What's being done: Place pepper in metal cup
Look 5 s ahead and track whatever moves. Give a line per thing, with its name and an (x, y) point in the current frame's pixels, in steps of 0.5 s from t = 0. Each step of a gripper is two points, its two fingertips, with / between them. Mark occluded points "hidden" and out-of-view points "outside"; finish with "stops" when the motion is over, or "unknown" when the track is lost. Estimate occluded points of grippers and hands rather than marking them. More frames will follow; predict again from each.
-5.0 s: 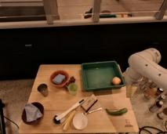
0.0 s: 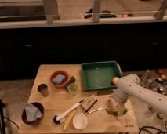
robot's right gripper: (119, 116)/(111, 99) (120, 117)/(111, 100) (120, 118)/(111, 101) (120, 118)/(111, 101) (120, 119)/(111, 102) (120, 119)/(111, 102) (120, 120)/(111, 103) (120, 120)/(111, 103) (120, 120)/(111, 103) (119, 119)/(111, 105) (118, 114)/(116, 110)

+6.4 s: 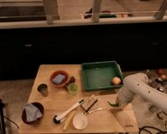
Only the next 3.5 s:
green pepper: (119, 105) (114, 103) (109, 101) (103, 100) (98, 98) (93, 96) (88, 95) (83, 93)
robot's right gripper: (119, 106)/(118, 105) (116, 102)/(115, 101) (111, 99)/(110, 98) (106, 97)/(106, 96) (101, 96)/(100, 95) (94, 94)/(93, 93) (88, 94)/(87, 93) (83, 94)/(83, 93)

